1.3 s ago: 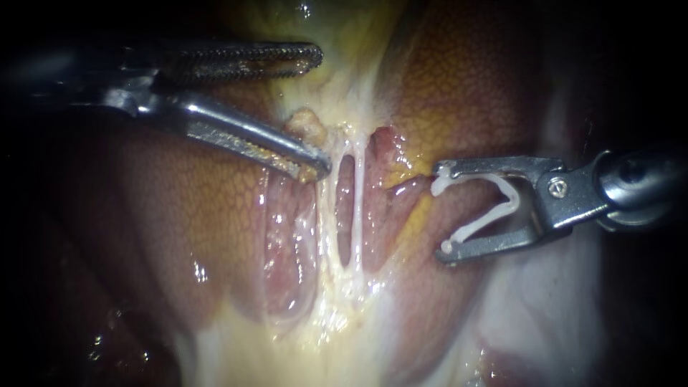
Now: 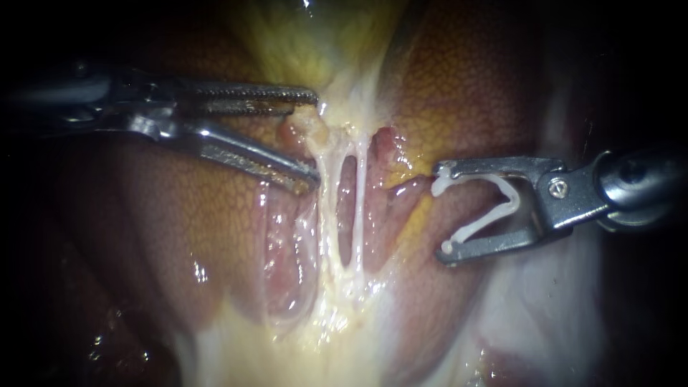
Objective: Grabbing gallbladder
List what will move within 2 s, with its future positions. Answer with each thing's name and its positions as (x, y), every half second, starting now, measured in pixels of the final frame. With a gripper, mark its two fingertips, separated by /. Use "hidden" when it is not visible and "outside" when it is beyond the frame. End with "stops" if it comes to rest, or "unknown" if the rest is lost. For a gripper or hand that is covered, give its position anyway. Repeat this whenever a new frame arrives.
yellow-green gallbladder: (328, 49) (327, 52) (324, 54) (316, 49) (308, 43)
left gripper: (316, 98)/(317, 183) (318, 123)/(316, 162) (312, 129)/(309, 140) (288, 99)/(285, 109) (267, 75)/(264, 85)

